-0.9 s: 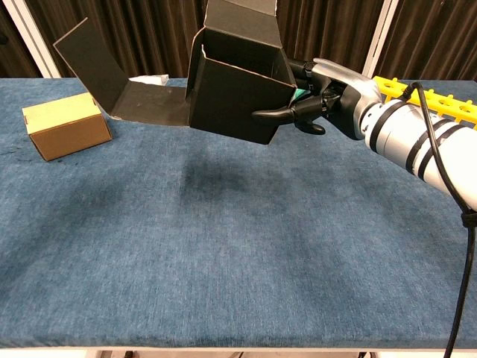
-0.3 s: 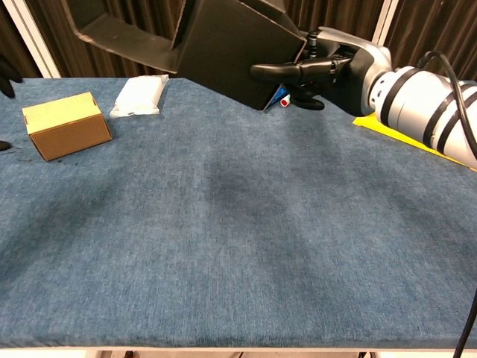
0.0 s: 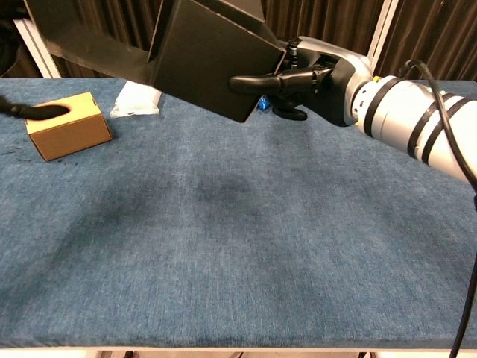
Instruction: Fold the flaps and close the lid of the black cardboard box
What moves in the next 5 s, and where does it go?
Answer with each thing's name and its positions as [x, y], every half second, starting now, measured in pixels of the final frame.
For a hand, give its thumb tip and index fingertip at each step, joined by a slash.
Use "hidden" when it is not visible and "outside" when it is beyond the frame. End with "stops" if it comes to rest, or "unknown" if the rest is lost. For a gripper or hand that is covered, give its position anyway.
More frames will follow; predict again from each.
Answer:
black cardboard box: [203, 54] [186, 76] [174, 91] [173, 110] [178, 135] [194, 159] [206, 157] [206, 159] [202, 155] [191, 134] [185, 140]
left robot hand: [67, 110]/[56, 7] [87, 74]/[86, 4] [113, 90]/[133, 21] [118, 130]/[139, 76] [129, 169]/[149, 129] [146, 199]/[166, 166] [158, 210]/[182, 172] [158, 217]/[186, 173] [152, 211]/[179, 163] [130, 177]/[174, 110] [110, 162]/[127, 84]
right robot hand: [230, 83]/[250, 45] [211, 109]/[225, 60] [192, 131]/[203, 73] [192, 142]/[201, 84] [199, 161]/[205, 105] [216, 189]/[218, 132] [233, 202]/[231, 138] [232, 204]/[231, 139] [227, 200]/[228, 136] [210, 176]/[216, 119] [209, 193]/[213, 127]

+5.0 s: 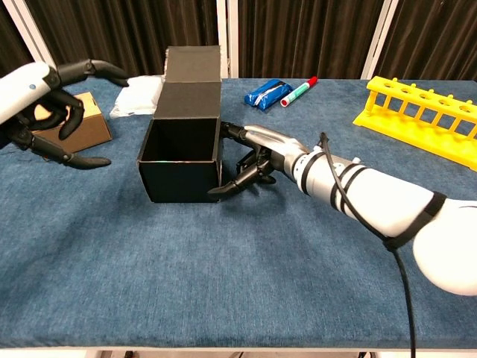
black cardboard box: [185, 140] [187, 140] [187, 140] [191, 138] [195, 121] [215, 131] [197, 157] [184, 169] [182, 173] [187, 163] [198, 155]
left robot hand: [110, 162]/[127, 84] [123, 184]/[132, 113] [143, 182]/[151, 123] [165, 183]/[161, 125] [167, 179]/[161, 109] [183, 198]/[181, 116] [168, 192]/[170, 123] [146, 194]/[157, 129] [89, 192]/[98, 124] [79, 179]/[89, 109] [62, 167]/[72, 88]
right robot hand: [209, 193]/[213, 127] [235, 175]/[236, 106] [295, 106]/[296, 31] [310, 114]/[313, 47] [284, 105]/[296, 58] [227, 88]/[224, 41] [186, 122]/[184, 62] [185, 130]/[181, 65] [185, 159]/[167, 84] [193, 171]/[177, 121] [212, 149]/[194, 105]

